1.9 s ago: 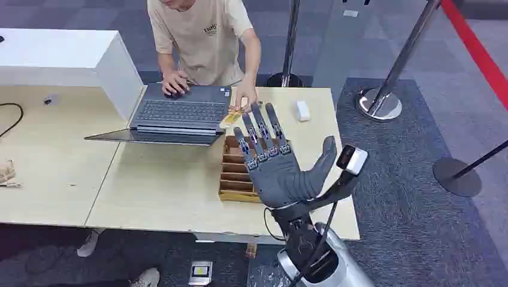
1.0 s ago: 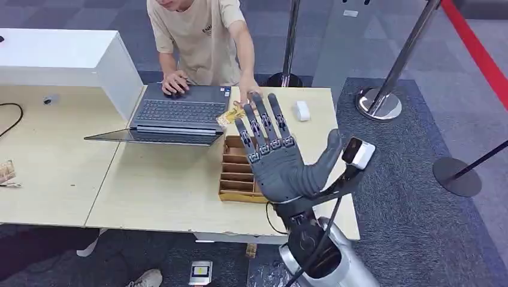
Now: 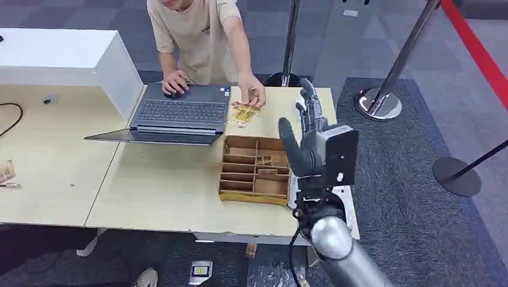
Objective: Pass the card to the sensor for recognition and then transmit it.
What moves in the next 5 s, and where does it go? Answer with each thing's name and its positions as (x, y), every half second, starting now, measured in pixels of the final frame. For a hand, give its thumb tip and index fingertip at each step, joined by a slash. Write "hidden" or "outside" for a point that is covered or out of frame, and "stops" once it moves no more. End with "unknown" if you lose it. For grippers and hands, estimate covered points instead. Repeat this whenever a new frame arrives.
yellow printed card: (244, 116) (245, 117) (246, 129) (247, 140) (252, 147) (261, 147) (298, 150) (306, 169) (314, 189) (297, 189) (296, 188)
robot hand: (283, 120)/(304, 81) (261, 137)/(271, 88) (251, 153)/(249, 106) (250, 153)/(245, 134) (251, 149)/(253, 140) (262, 148)/(263, 140) (302, 153)/(302, 143) (308, 170)/(312, 159) (315, 187)/(321, 174) (302, 186)/(305, 177) (301, 185)/(304, 176)
human hand on the left: (193, 82)/(188, 90) (193, 82)/(188, 90) (193, 82)/(188, 90) (193, 82)/(188, 90) (193, 82)/(188, 90) (193, 82)/(188, 90) (193, 82)/(190, 92) (193, 82)/(190, 91) (194, 82)/(190, 90) (179, 85)/(173, 93) (181, 85)/(175, 96)
human hand on the right: (245, 104)/(252, 106) (246, 106)/(254, 107) (246, 112)/(254, 114) (248, 118)/(254, 121) (248, 117)/(251, 128) (236, 92)/(244, 103) (237, 82)/(240, 86) (245, 90)/(250, 94) (252, 98)/(259, 102) (255, 95)/(255, 99) (257, 93)/(250, 97)

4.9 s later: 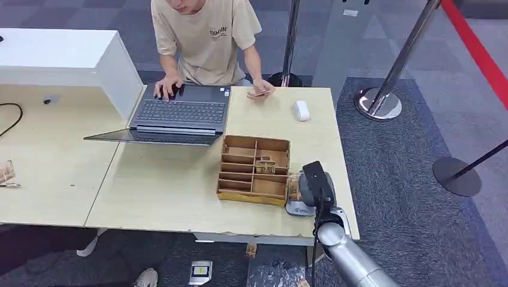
yellow printed card: (296, 188) (295, 187) (285, 117) hidden hidden hidden hidden (242, 115) stops
robot hand: (301, 185)/(304, 176) (300, 184)/(302, 175) (292, 120)/(291, 107) (268, 110)/(266, 97) (244, 99)/(241, 86) (230, 96)/(225, 81) (254, 122)/(249, 98) (279, 147)/(272, 115) (278, 155)/(271, 122) (277, 161)/(269, 131) (278, 160)/(275, 132)
human hand on the left: (179, 86)/(172, 96) (187, 85)/(186, 96) (185, 86)/(183, 98) (185, 86)/(182, 98) (185, 86)/(182, 98) (185, 86)/(182, 97) (187, 86)/(184, 95) stops
human hand on the right: (257, 92)/(250, 97) (256, 95)/(251, 99) (255, 96)/(252, 101) (247, 92)/(247, 97) (239, 89)/(242, 94) (232, 88)/(238, 94) (232, 98)/(238, 107) (232, 109)/(237, 120) (232, 108)/(240, 117) stops

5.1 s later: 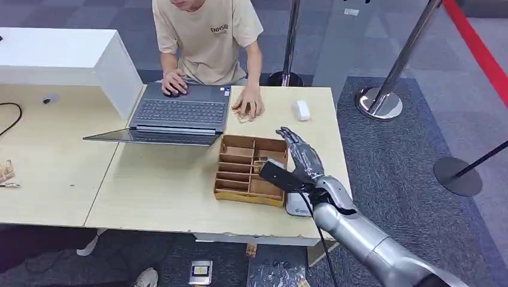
yellow printed card: (245, 115) (240, 107) (243, 101) (247, 94) (249, 95) (250, 99) (251, 104) stops
robot hand: (278, 159)/(276, 131) (274, 164)/(271, 137) (273, 164)/(271, 138) (272, 164)/(271, 139) (269, 161)/(268, 136) (266, 157)/(263, 130) (263, 152)/(258, 124) (261, 155)/(255, 128) (260, 161)/(255, 138) (259, 168)/(255, 147) (259, 168)/(256, 150)
human hand on the right: (233, 109)/(241, 115) (237, 100)/(240, 109) (242, 95)/(243, 103) (246, 89)/(245, 97) (249, 90)/(249, 97) (252, 94)/(253, 101) (255, 98)/(257, 105) stops

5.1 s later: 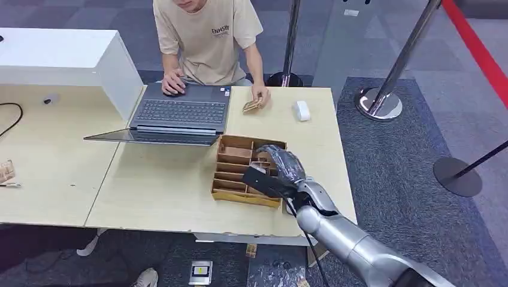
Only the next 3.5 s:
yellow printed card: (252, 106) (251, 106) (251, 107) (250, 110) (251, 111) (251, 119) hidden hidden
robot hand: (260, 168)/(256, 151) (259, 167)/(259, 159) (257, 165)/(257, 157) (256, 158)/(255, 150) (254, 152)/(252, 143) (256, 142)/(255, 132) (255, 115)/(254, 106) (254, 96)/(253, 87)
human hand on the right: (255, 100)/(259, 107) (255, 100)/(258, 107) (251, 102)/(255, 109) (242, 106)/(249, 115) (242, 109)/(249, 118) (252, 113)/(249, 122) (240, 122)/(240, 130) (229, 128)/(233, 136)

